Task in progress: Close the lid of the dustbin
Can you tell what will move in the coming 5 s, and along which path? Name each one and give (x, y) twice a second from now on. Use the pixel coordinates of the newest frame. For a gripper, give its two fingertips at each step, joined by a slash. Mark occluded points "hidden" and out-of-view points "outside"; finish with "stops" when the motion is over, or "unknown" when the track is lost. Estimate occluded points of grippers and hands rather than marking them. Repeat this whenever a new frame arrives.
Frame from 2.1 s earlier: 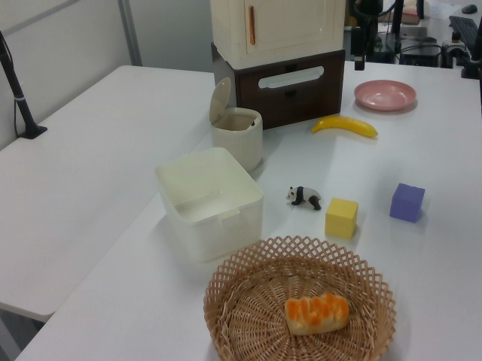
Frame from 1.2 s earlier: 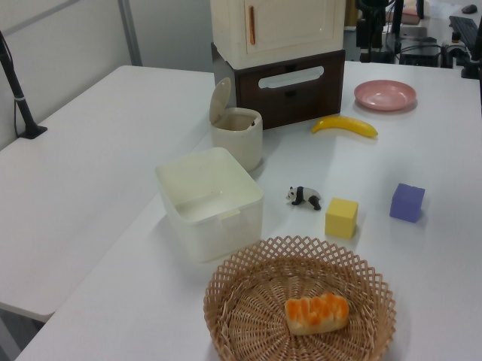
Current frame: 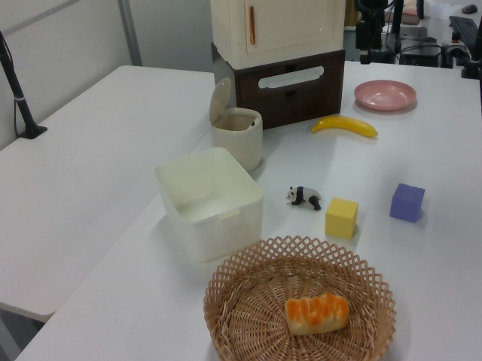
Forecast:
gripper: (376, 50)/(366, 64) (376, 51)/(366, 65) (375, 53)/(365, 67) (373, 57)/(363, 71) (370, 61)/(361, 76) (349, 61)/(340, 76) (292, 63)/(277, 76) (250, 58)/(232, 68) (236, 38)/(217, 50) (228, 37)/(207, 46) (228, 41)/(207, 48)

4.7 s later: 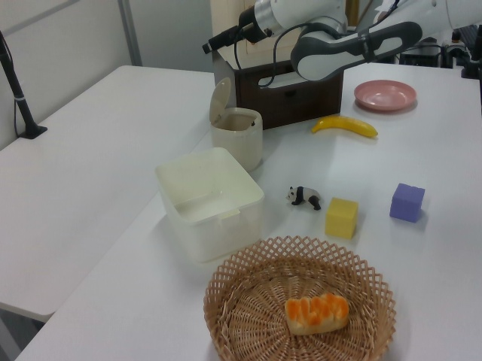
cream dustbin lid: (220, 101) (220, 101) (220, 101) (220, 101) (225, 102) (232, 111) (237, 120) stops
gripper: (226, 42)/(205, 49) (227, 42)/(206, 48) (216, 49)/(208, 51) (214, 60)/(213, 60) (220, 89)/(220, 89) (234, 106)/(234, 106) (243, 120)/(243, 120) (243, 119)/(243, 119) (245, 118)/(245, 118) stops

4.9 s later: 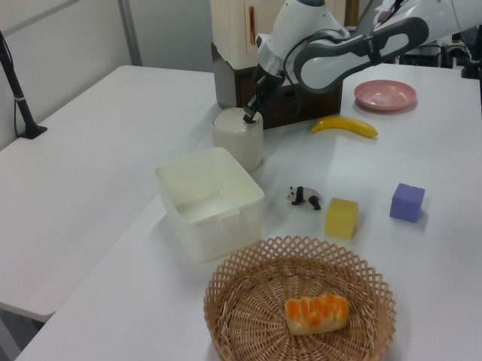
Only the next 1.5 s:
gripper: (247, 121)/(247, 121) (261, 96)/(260, 97) (315, 79)/(307, 90) (344, 66)/(333, 80)

